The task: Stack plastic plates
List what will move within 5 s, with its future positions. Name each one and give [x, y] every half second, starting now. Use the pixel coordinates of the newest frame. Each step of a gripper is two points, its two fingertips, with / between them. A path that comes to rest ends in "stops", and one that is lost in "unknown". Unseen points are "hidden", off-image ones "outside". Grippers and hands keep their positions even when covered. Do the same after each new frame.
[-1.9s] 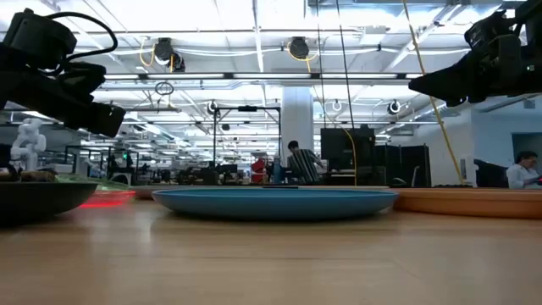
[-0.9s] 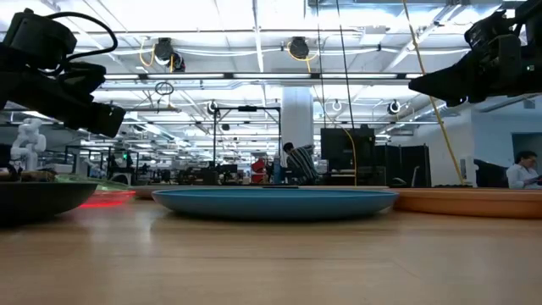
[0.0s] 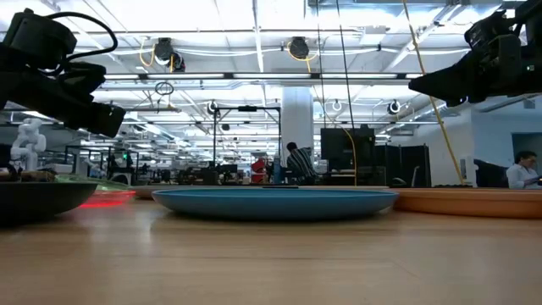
robot's left gripper: [113, 125]/[120, 127] [114, 125]/[120, 127] [113, 125]/[120, 127] [114, 124]/[120, 127] [114, 124]/[120, 127] [115, 125]/[122, 127] [131, 131]/[137, 126] [132, 146]/[138, 142] [134, 152]/[139, 148] stops
robot's right gripper: [413, 91]/[411, 93] [413, 91]/[411, 92] [418, 72]/[415, 78] [418, 23]/[414, 30] outside/[396, 6] outside outside outside stops

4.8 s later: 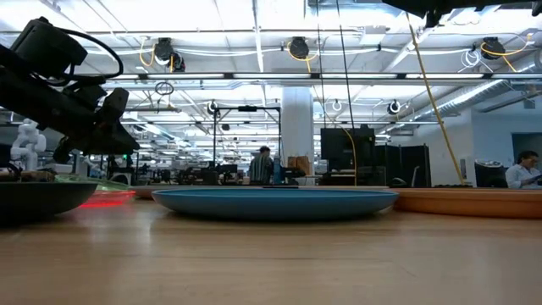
robot's left gripper: [134, 152]/[140, 147] [134, 152]/[140, 147] [155, 123]/[157, 114] [173, 88]/[176, 78] [170, 127]/[177, 118] [157, 146]/[165, 139] [148, 153]/[156, 147] [159, 152]/[160, 152] [163, 155]/[174, 149] [168, 180]/[187, 174] [182, 198]/[202, 194]

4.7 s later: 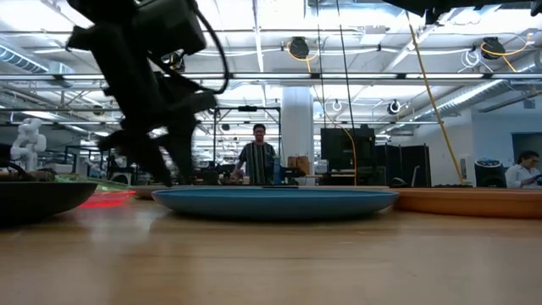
blue plastic plate: [275, 203] [278, 203] [278, 204] [274, 193] [255, 143] [217, 139] [196, 156] [195, 169] [196, 186] stops
robot's left gripper: [176, 187]/[196, 181] [183, 202]/[203, 198] [191, 202]/[194, 202] [189, 175]/[190, 175] [196, 115]/[196, 115] [167, 121]/[168, 121] [154, 128]/[157, 127] [152, 128]/[158, 128] [158, 126]/[167, 125] [195, 100]/[201, 98] [207, 84]/[210, 83]
robot's right gripper: outside outside outside outside outside outside outside outside outside outside [314, 12]/[315, 16]

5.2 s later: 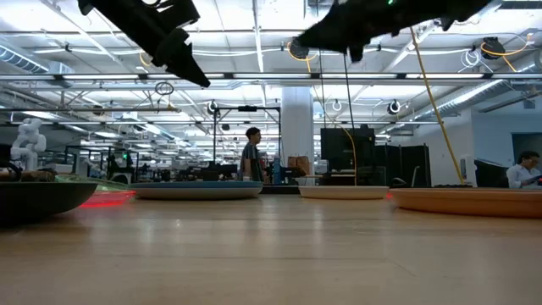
orange plastic plate: [489, 202] [489, 202] [489, 202] [489, 202] [489, 202] [489, 202] [489, 202] [489, 202] [489, 202] [476, 202] [472, 201]
robot's left gripper: [207, 83]/[209, 84] [185, 89]/[188, 93] [169, 90]/[173, 96] [137, 69]/[143, 78] [141, 74]/[147, 79] stops
robot's right gripper: [298, 42]/[300, 46] [338, 135]/[341, 137] [332, 130]/[336, 132] [306, 122]/[310, 124] [355, 148]/[361, 150] [396, 146]/[403, 148] [498, 113]/[508, 118] outside outside outside outside

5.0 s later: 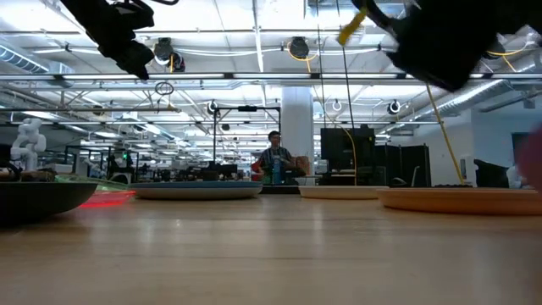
purple plastic plate: [540, 161] [498, 89] [379, 42] [249, 57] [229, 124] [215, 174] [209, 180] stops
robot's left gripper: [142, 73]/[149, 78] [142, 73]/[149, 78] [142, 73]/[149, 78] [145, 71]/[151, 76] [145, 71]/[151, 76] [145, 70]/[151, 76] [145, 70]/[152, 75] [152, 80]/[158, 82] [151, 84]/[157, 83] [157, 113]/[157, 113] [120, 157]/[106, 154]
robot's right gripper: outside outside outside [287, 55]/[287, 55] [266, 133]/[266, 133] [260, 179]/[260, 179] [260, 178]/[254, 174] [302, 136]/[301, 133] [297, 129]/[297, 129] [307, 65]/[307, 65] [318, 36]/[318, 36]

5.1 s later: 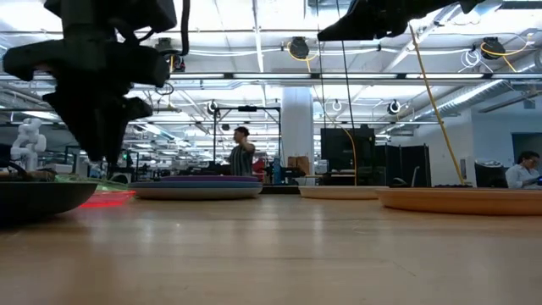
dark green plastic plate: [10, 202] [11, 202] [12, 202] [14, 202] [23, 204] [56, 194] [125, 163] [193, 132] [208, 149] [208, 158] [208, 169]
robot's left gripper: [111, 162]/[95, 159] [101, 174]/[83, 171] [105, 172]/[86, 170] [108, 184]/[88, 183] [106, 202]/[84, 200] [107, 181]/[105, 181] [188, 103]/[187, 102] [189, 104]/[189, 104] [188, 135]/[189, 135] stops
robot's right gripper: [318, 36]/[318, 36] [318, 38]/[318, 38] [319, 39]/[319, 39] [319, 41]/[319, 41] [319, 40]/[319, 40] [319, 41]/[319, 41] [320, 43]/[320, 43] [320, 43]/[320, 43] [321, 46]/[321, 46] [325, 56]/[325, 56] [325, 56]/[325, 56]

